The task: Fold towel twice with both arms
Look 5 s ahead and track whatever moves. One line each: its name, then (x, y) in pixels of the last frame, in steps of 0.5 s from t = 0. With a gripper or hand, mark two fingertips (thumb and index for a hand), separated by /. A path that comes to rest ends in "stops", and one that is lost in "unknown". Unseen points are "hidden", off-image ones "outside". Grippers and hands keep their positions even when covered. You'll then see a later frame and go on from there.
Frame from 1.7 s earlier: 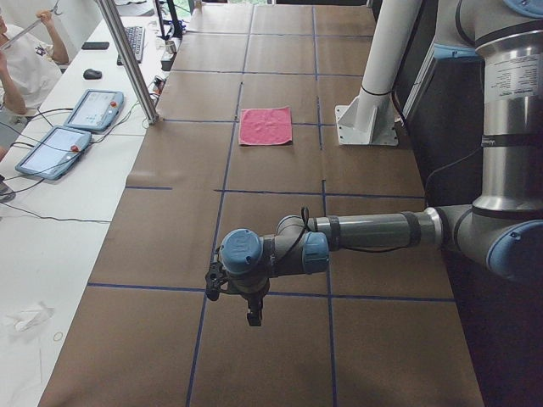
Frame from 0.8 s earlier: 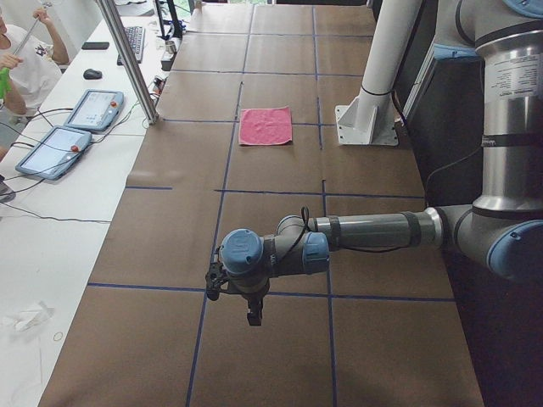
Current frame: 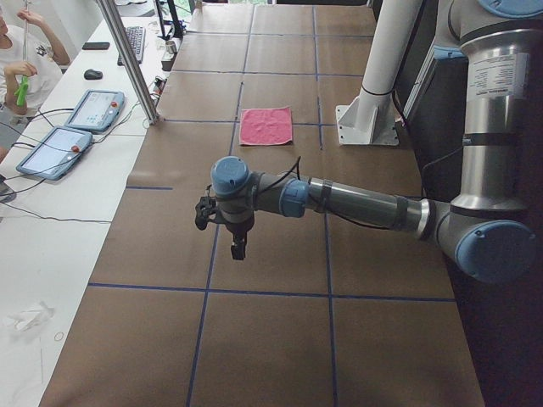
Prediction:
hand on the left: (28, 64)/(36, 71) (26, 61)/(35, 66) (13, 54)/(18, 58) (12, 54)/(17, 58) (19, 57)/(26, 62) (27, 60)/(36, 67) (24, 55)/(32, 59) (21, 50)/(28, 50) (19, 50)/(26, 49) (17, 49)/(24, 49) (15, 49)/(21, 49)
hand on the right: (25, 18)/(18, 14) (36, 18)/(30, 16) (43, 23)/(37, 19) (40, 23)/(32, 17) (33, 18)/(24, 13) (26, 14)/(15, 8) (30, 14)/(22, 10) (35, 15)/(30, 12) (34, 14)/(28, 10) (32, 14)/(25, 8) (30, 13)/(21, 6)
robot's left gripper: (242, 255)/(246, 228) (249, 181)/(250, 161) (279, 143)/(274, 128) (296, 140)/(291, 127) (295, 145)/(290, 136) (293, 146)/(290, 139) (292, 145)/(291, 142) (290, 142)/(290, 142) (287, 140)/(287, 140) stops
robot's right gripper: outside (261, 7)/(262, 2) (253, 37)/(254, 31) (258, 63)/(261, 57) (263, 73)/(266, 67) (265, 73)/(268, 68) (265, 73)/(268, 68) (267, 77)/(270, 71) (276, 91)/(281, 85) (288, 106)/(293, 99) (292, 111)/(295, 106)

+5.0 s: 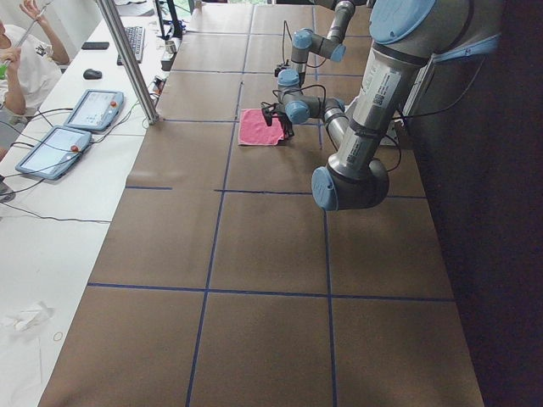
pink and grey towel: (263, 126) (263, 126) (262, 126) (262, 126) (260, 126) (259, 126) (256, 126) (252, 126) (250, 127) stops
hand on the left: (15, 49)/(21, 49) (14, 49)/(19, 49) (12, 50)/(17, 50) (11, 50)/(15, 50) (11, 48)/(15, 50) (10, 47)/(15, 49) (20, 50)/(27, 54) (30, 53)/(38, 58) (21, 53)/(28, 58) (10, 53)/(16, 58) (2, 52)/(7, 57)
hand on the right: (30, 13)/(21, 6) (34, 16)/(26, 10) (38, 19)/(31, 15) (40, 21)/(33, 17) (36, 19)/(29, 14) (32, 18)/(24, 12) (32, 18)/(25, 13) (32, 18)/(25, 14) (34, 21)/(27, 17) (36, 25)/(29, 21) (37, 28)/(30, 24)
robot's left gripper: (287, 140)/(286, 140) (287, 140)/(286, 140) (287, 141)/(286, 140) (287, 141)/(286, 141) (286, 141)/(286, 141) (276, 136)/(276, 136) (267, 133)/(267, 133) (259, 134)/(259, 134) (245, 136)/(244, 135) (229, 144)/(225, 133) (240, 143)/(233, 128)
robot's right gripper: (292, 111)/(295, 106) (291, 112)/(294, 108) (290, 112)/(293, 108) (290, 112)/(292, 109) (290, 111)/(290, 111) (281, 107)/(281, 106) (268, 100)/(268, 100) (257, 103)/(258, 103) (241, 102)/(242, 101) (225, 102)/(232, 99) (218, 90)/(229, 85)

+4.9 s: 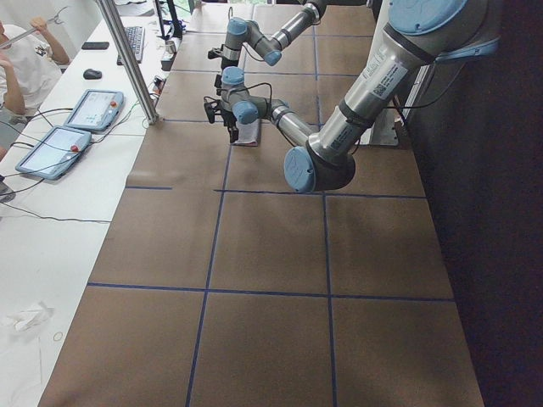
pink and grey towel: (246, 127) (246, 127) (246, 127) (246, 127) (245, 126) (245, 118) (244, 111) (244, 108) (244, 109) hidden hidden
hand on the left: (3, 53)/(8, 58) (2, 51)/(7, 57) (2, 50)/(6, 55) (8, 51)/(13, 55) (17, 52)/(23, 54) stops
robot's left gripper: (235, 143)/(229, 127) (253, 144)/(244, 132) (259, 146)/(252, 137) (257, 143)/(255, 140) (258, 128)/(258, 128) (252, 104)/(252, 103) (246, 97)/(246, 96) (246, 93)/(242, 86) (247, 97)/(239, 82) (252, 120)/(247, 103) (246, 158)/(244, 138)
robot's right gripper: (220, 94)/(230, 90) (220, 77)/(228, 69) (221, 68)/(229, 60) (221, 67)/(229, 59) (223, 66)/(231, 58) (237, 54)/(242, 46) (245, 48)/(249, 40) (245, 46)/(248, 38) (247, 38)/(249, 29) (257, 21)/(256, 13) (268, 2)/outside

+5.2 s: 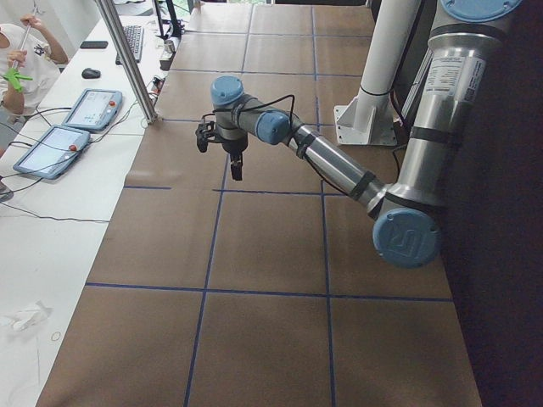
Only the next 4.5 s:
robot's left gripper: (240, 179)/(240, 158) (234, 248)/(237, 219) (253, 298)/(256, 266) (261, 310)/(263, 278) (255, 322)/(259, 289) (253, 322)/(257, 290) stops

